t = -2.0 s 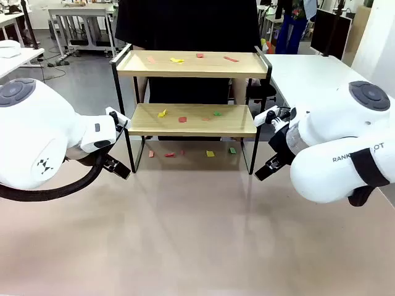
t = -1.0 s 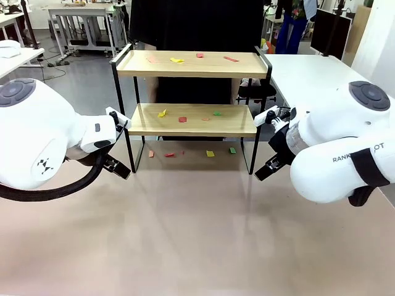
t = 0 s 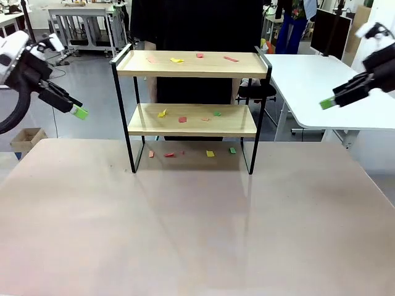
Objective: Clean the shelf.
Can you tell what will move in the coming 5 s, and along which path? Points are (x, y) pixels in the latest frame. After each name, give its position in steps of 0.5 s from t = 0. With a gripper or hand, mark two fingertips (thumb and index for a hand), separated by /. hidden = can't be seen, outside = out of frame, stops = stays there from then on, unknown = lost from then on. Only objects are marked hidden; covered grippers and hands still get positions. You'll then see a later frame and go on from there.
hand on the left: (158, 125)/(156, 134) (160, 125)/(157, 134) (160, 125)/(157, 134) (158, 125)/(156, 134) (157, 125)/(155, 134) (158, 125)/(155, 134) (158, 125)/(156, 134) (158, 125)/(156, 134) (158, 125)/(156, 134) (154, 121)/(151, 129) (144, 110)/(138, 115)
robot's left gripper: (86, 118)/(82, 109) (72, 131)/(77, 121) (73, 128)/(78, 118) (79, 128)/(87, 120) (74, 125)/(80, 113) (73, 125)/(80, 113) (63, 113)/(69, 100) (58, 110)/(64, 96) stops
robot's right gripper: (331, 95)/(319, 106) (342, 100)/(340, 111) (345, 98)/(342, 110) (358, 108)/(358, 117) (360, 104)/(362, 114) (361, 105)/(362, 114) (359, 99)/(361, 107) (362, 96)/(363, 105) stops

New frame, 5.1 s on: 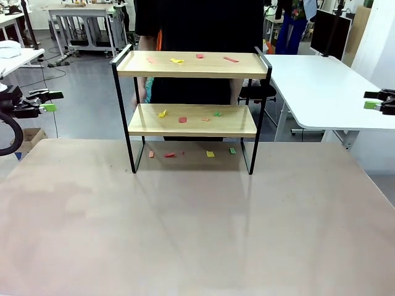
teal microfiber duster: (149, 90) (114, 82) (104, 77) (100, 74) (99, 74) (103, 80) stops
hand on the left: (142, 107)/(136, 113) (107, 80)/(106, 95) (95, 76)/(95, 92) (89, 77)/(89, 93) (88, 76)/(88, 93) (92, 80)/(92, 96) stops
hand on the right: (230, 127)/(230, 137) (228, 126)/(229, 135) (225, 123)/(226, 132) (223, 120)/(223, 129) (223, 121)/(224, 130) (228, 125)/(228, 135) (230, 126)/(230, 135) stops
robot's left gripper: (56, 109)/(63, 96) (56, 109)/(63, 96) (56, 109)/(63, 96) (56, 109)/(63, 96) (56, 109)/(63, 96) (45, 76)/(49, 67) (29, 47)/(24, 40) (50, 63)/(36, 58) (48, 61)/(35, 56) (68, 61)/(49, 56) (80, 80)/(54, 74)

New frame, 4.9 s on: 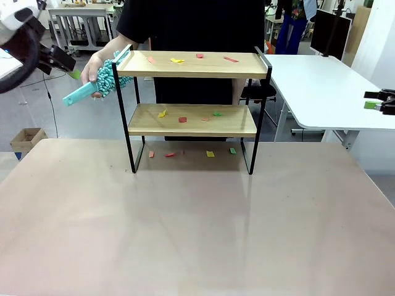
teal microfiber duster: (104, 80) (104, 80) (104, 80) (102, 80) (100, 80) (98, 81) (98, 81) (89, 79) (65, 82) (51, 114) (54, 169)
hand on the left: (93, 80)/(93, 96) (93, 80)/(93, 96) (93, 80)/(94, 96) (101, 90)/(99, 102) (109, 100)/(103, 109) (117, 110)/(108, 115) (159, 125)/(156, 135) stops
robot's left gripper: (76, 76)/(50, 71) (95, 94)/(70, 87) (90, 100)/(79, 97) (86, 101)/(72, 96) (80, 101)/(76, 100) (76, 101)/(72, 100) (77, 102)/(73, 101) (74, 101)/(71, 101) (15, 89)/(11, 87) outside outside

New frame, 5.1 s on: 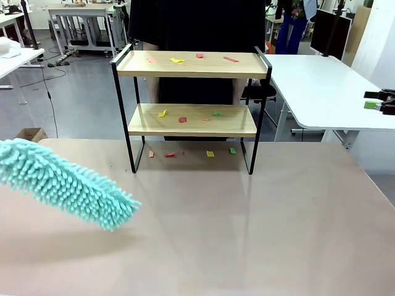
teal microfiber duster: (54, 180) (68, 183) (69, 184) (69, 184) (69, 184) (69, 184) (76, 178) (117, 132) (191, 35) (238, 1) (261, 4)
hand on the left: (160, 126)/(157, 135) (160, 124)/(157, 133) (160, 115)/(157, 125) (175, 48)/(171, 58) (187, 42)/(181, 53) (187, 46)/(181, 53) (187, 45)/(181, 53) (186, 53)/(180, 61) (185, 93)/(175, 98) (154, 126)/(152, 135) (158, 128)/(157, 137)
robot's left gripper: outside outside outside outside outside outside outside outside/(3, 115) (69, 41)/(72, 42) outside (224, 1)/(217, 3)

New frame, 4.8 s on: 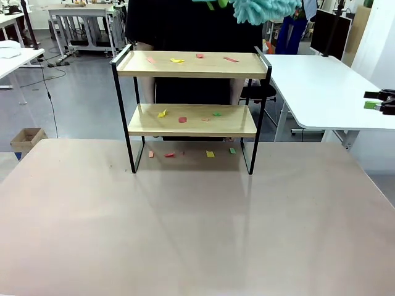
teal microfiber duster: (258, 5) (259, 5) (252, 11) (250, 25) (252, 43) (252, 54) (240, 57) (219, 54) (196, 50) (168, 37) (139, 25)
pale pink paper scrap: (151, 60) (151, 60) (151, 60) (151, 60) (151, 60) (151, 60) (151, 60) (151, 60) (144, 66) (112, 96) (80, 126)
yellow paper scrap: (177, 60) (177, 60) (177, 60) (177, 60) (177, 60) (177, 60) (177, 60) (177, 60) (174, 68) (156, 103) (138, 138)
red square paper scrap: (199, 55) (199, 55) (199, 55) (199, 55) (199, 55) (199, 55) (196, 56) (191, 56) (183, 62) (166, 86) (148, 110)
red paper strip: (231, 59) (231, 59) (231, 59) (231, 59) (231, 59) hidden hidden hidden (182, 59) (168, 76) (155, 93)
robot's left gripper: (222, 1)/(215, 2) outside (240, 12)/(233, 13) (252, 35)/(245, 36) (263, 52)/(257, 54) (267, 68)/(261, 70) (265, 74)/(259, 75) (254, 70)/(248, 72) (203, 64)/(197, 65) (150, 63)/(144, 63) (107, 37)/(101, 36)

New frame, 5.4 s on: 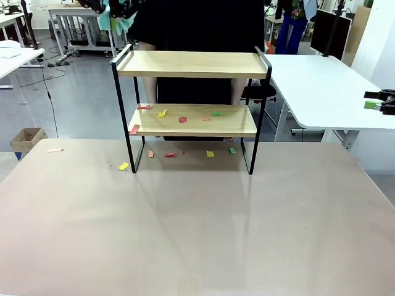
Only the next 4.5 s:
teal microfiber duster: (116, 15) (137, 20) (164, 23) (162, 55) (143, 138) (109, 189) (94, 195) stops
hand on the left: (159, 128)/(158, 137) (158, 128)/(158, 137) (158, 128)/(157, 137) (158, 128)/(157, 137) (158, 128)/(157, 137) (158, 128)/(157, 137) (164, 123)/(163, 132) (173, 115)/(171, 124) (183, 107)/(180, 116) (207, 98)/(203, 104)
robot's left gripper: (114, 26)/(108, 24) (135, 24)/(129, 23) (128, 29)/(124, 30) (67, 57)/(68, 57) (46, 127)/(49, 125) (9, 181)/(13, 178) outside/(3, 171) (0, 179)/(4, 176) stops

